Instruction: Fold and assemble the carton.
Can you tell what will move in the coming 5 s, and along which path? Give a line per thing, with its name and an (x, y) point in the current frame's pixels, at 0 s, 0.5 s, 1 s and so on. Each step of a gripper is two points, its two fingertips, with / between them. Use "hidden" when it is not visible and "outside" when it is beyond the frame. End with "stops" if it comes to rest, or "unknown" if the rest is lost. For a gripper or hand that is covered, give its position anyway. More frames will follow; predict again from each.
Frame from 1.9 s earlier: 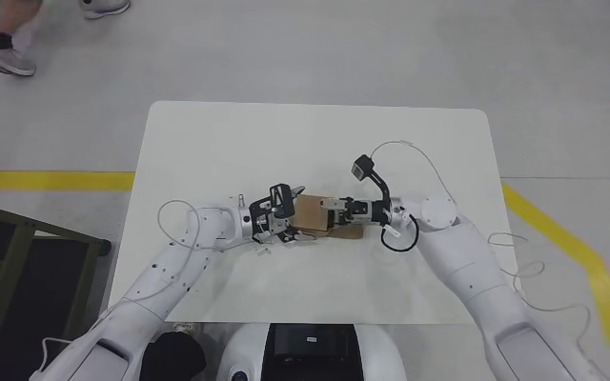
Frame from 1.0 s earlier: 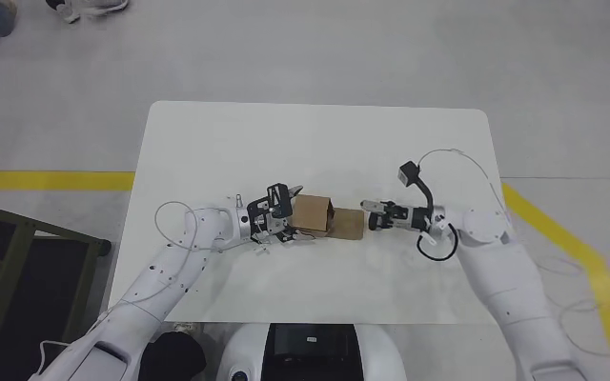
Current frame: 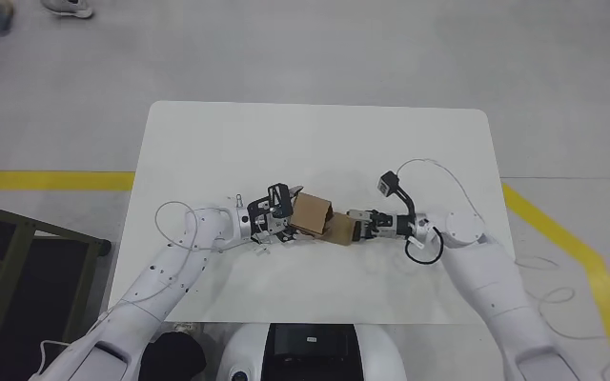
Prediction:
brown cardboard carton: (320, 219) (318, 217) (314, 212) (314, 212) (314, 212) (315, 213) (315, 213) (311, 212) (306, 210) (302, 209) (299, 209)
robot's left gripper: (301, 186)/(314, 240) (299, 184)/(312, 238) (288, 179)/(303, 232) stops
robot's right gripper: (349, 213)/(348, 230) (361, 203)/(347, 223) (361, 200)/(347, 220) (361, 198)/(346, 218) (363, 196)/(344, 217) (363, 194)/(357, 212) (354, 205)/(350, 225) (346, 202)/(338, 221) (337, 196)/(328, 216) (337, 187)/(324, 208) (325, 188)/(317, 207)

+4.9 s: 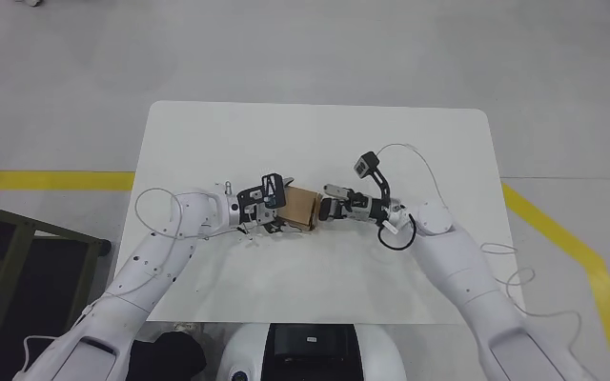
robot's right gripper: (328, 188)/(316, 207) (326, 194)/(321, 210) (318, 201)/(317, 209) (318, 207)/(318, 211) (316, 209)/(317, 214) (317, 210)/(318, 212) (318, 209)/(319, 211) (319, 209)/(320, 211) (313, 209)/(314, 210) (313, 205)/(317, 210) (318, 213)/(318, 213)

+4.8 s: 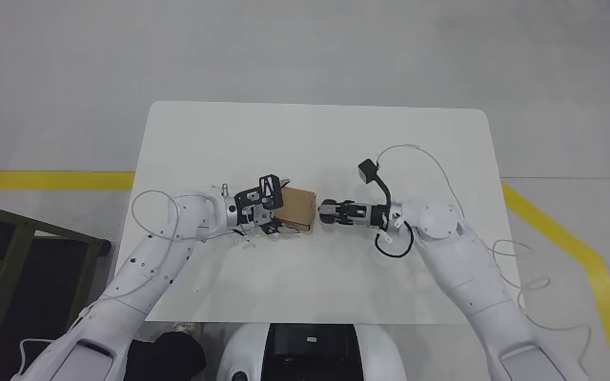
brown cardboard carton: (295, 209) (295, 209) (295, 209) (295, 209) (295, 209) (295, 209) (295, 209) (295, 209) (302, 197) (303, 192) (303, 191)
robot's left gripper: (287, 180)/(297, 234) (287, 180)/(297, 234) (286, 179)/(296, 232) (254, 170)/(268, 226) (180, 118)/(223, 154) (149, 102)/(197, 130) stops
robot's right gripper: (318, 209)/(319, 210) (312, 215)/(312, 215) (310, 212)/(310, 212) (324, 201)/(330, 207) (327, 207)/(335, 208) (325, 214)/(334, 209) (302, 244)/(314, 228) (278, 260)/(293, 246) (287, 228)/(308, 221) (306, 207)/(332, 189) (303, 218)/(335, 180)

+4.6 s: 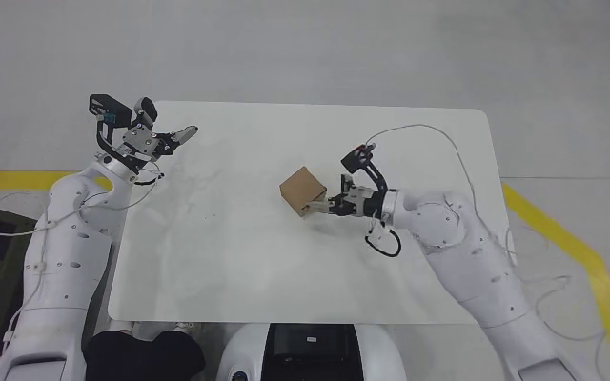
brown cardboard carton: (303, 191) (303, 191) (303, 191) (303, 191) (303, 191) (299, 188) (286, 181) (311, 167) (349, 164) (380, 166) (369, 166)
robot's right gripper: (308, 208)/(336, 184) (301, 220)/(333, 180) (297, 217)/(330, 177) (293, 214)/(327, 176) (292, 216)/(324, 180) (291, 209)/(317, 181) (286, 203)/(303, 175) (326, 186)/(320, 162) (393, 181)/(345, 162) (439, 187)/(362, 167) (409, 184)/(350, 168)

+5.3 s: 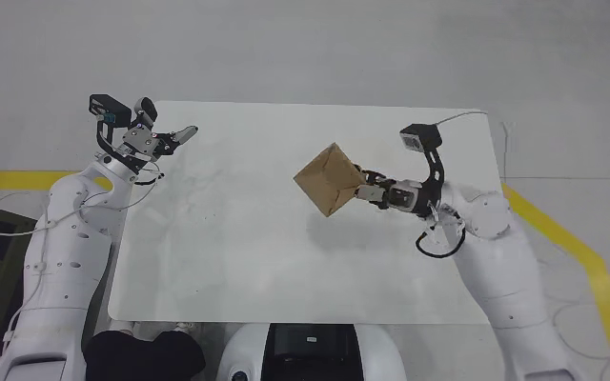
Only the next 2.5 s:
brown cardboard carton: (330, 180) (339, 182) (334, 193) (330, 197) stops
robot's right gripper: (355, 192)/(337, 177) (334, 199)/(356, 179) (325, 214)/(351, 188) (321, 219)/(345, 193) (316, 221)/(350, 183) (347, 188)/(389, 152)

